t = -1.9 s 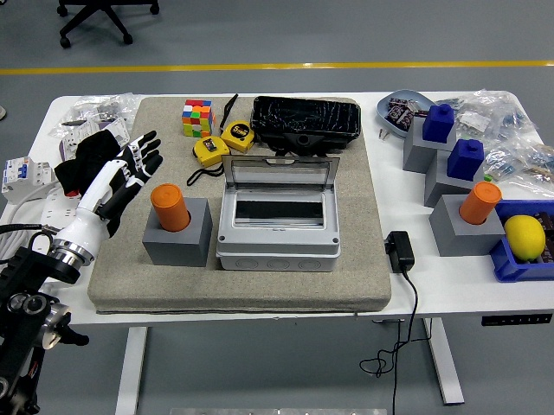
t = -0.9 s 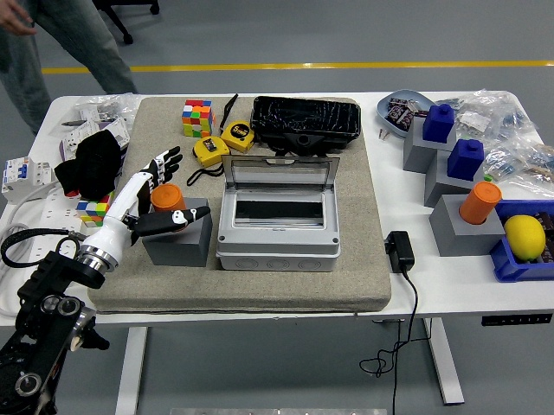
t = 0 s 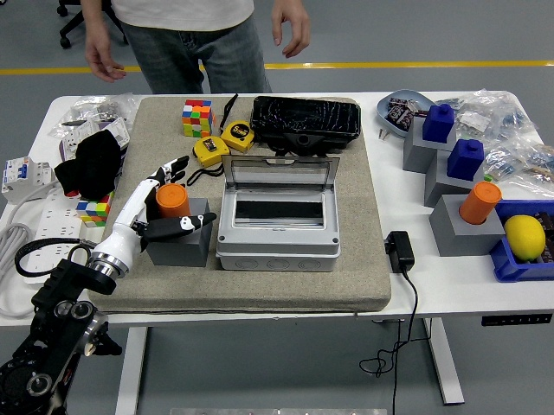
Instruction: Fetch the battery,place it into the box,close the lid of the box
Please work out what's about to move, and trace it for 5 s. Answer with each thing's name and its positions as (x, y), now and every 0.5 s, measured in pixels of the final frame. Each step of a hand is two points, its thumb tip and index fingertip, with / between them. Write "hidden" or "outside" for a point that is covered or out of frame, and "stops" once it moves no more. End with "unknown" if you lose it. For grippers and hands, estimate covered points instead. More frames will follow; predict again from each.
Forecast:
orange cylindrical battery: (176, 207) (174, 207) (178, 207) (178, 208) (177, 208) (174, 207) (174, 200) (176, 188) (206, 193) (238, 217) (260, 218)
left robot hand: (216, 215)/(188, 157) (214, 211)/(195, 168) (218, 209)/(201, 179) (221, 210)/(198, 193) (221, 210)/(195, 196) (220, 205)/(193, 191) (222, 192)/(193, 180) (227, 181)/(197, 167) (265, 204)/(235, 184) (297, 239)/(272, 204) (314, 244)/(293, 198)
human hand on the left: (122, 67)/(124, 76) outside (224, 35)/(219, 42) (223, 48)/(218, 53) (226, 52)/(218, 56) (228, 53)/(219, 56) outside outside outside outside outside
human hand on the right: (278, 44)/(285, 54) (271, 140)/(266, 159) (270, 159)/(264, 176) stops

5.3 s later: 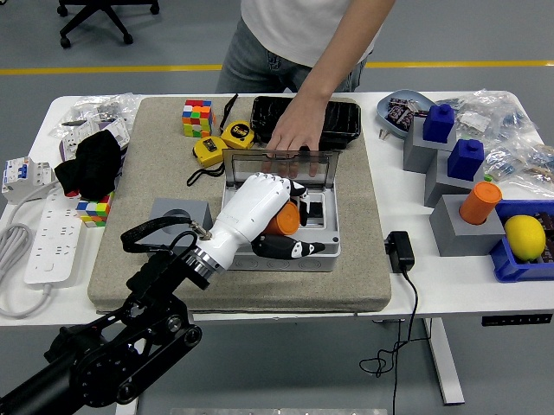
orange cylindrical battery: (274, 218) (280, 217) (281, 214) (278, 209) (276, 203) (275, 201) (276, 203) (282, 207) (293, 213) (301, 217) (301, 217)
left robot hand: (324, 247)/(306, 194) (330, 246)/(312, 192) (329, 243)/(313, 191) (325, 235)/(309, 184) (323, 228)/(306, 177) (324, 226)/(307, 175) (326, 229)/(308, 177) (328, 230)/(312, 185) (337, 231)/(322, 191) (356, 219)/(344, 175) (362, 188)/(349, 130)

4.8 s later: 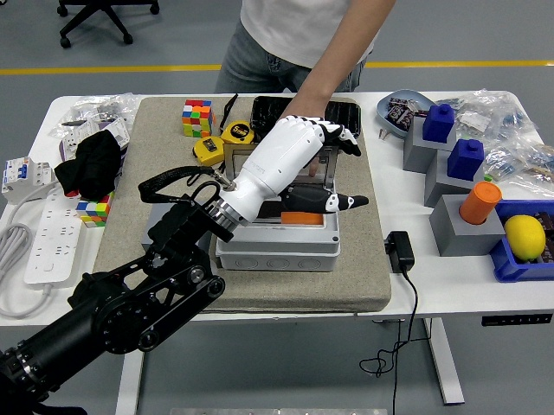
transparent box lid: (280, 166) (280, 166) (280, 166) (280, 169) (280, 177) (279, 194) (279, 206) stops
left robot hand: (368, 201)/(359, 154) (352, 173)/(333, 104) (335, 165)/(307, 106) (333, 187)/(303, 148) (333, 200)/(300, 163) (332, 222)/(299, 191) (329, 228)/(294, 199) (345, 163)/(328, 149) (187, 56)/(207, 26) (4, 46)/(84, 24) (65, 91)/(139, 89)
human hand on the left: outside (218, 46)/(220, 50) (225, 45)/(222, 49) (225, 45)/(222, 49) (223, 45)/(221, 50) (218, 45)/(216, 49) (206, 37)/(204, 42) outside (59, 69)/(43, 76) outside outside
human hand on the right: (270, 158)/(264, 175) (270, 158)/(264, 175) (270, 158)/(264, 175) (270, 158)/(264, 174) (271, 157)/(265, 173) (270, 155)/(266, 170) (270, 154)/(266, 169) (257, 143)/(264, 162) outside outside outside

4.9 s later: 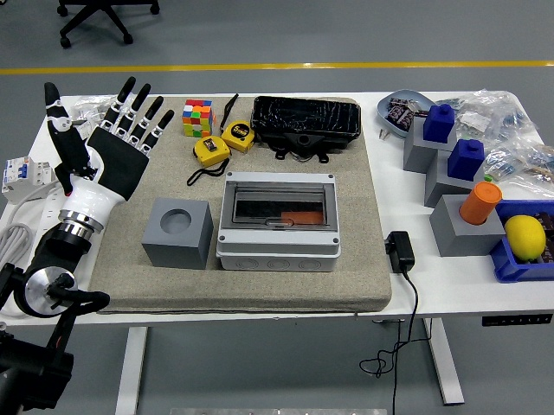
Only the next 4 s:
left robot hand: (49, 84)/(132, 79) (128, 118)/(164, 131) (145, 141)/(149, 138) (119, 134)/(141, 135) (99, 127)/(127, 130) (91, 124)/(115, 125) (92, 124)/(113, 125) (96, 125)/(114, 127) (99, 126)/(116, 128)
right robot hand: outside outside (495, 405)/(511, 413) (498, 395)/(516, 413) (496, 392)/(516, 413) (493, 391)/(514, 413) (495, 392)/(515, 413) (497, 397)/(516, 413) (503, 391)/(519, 413)

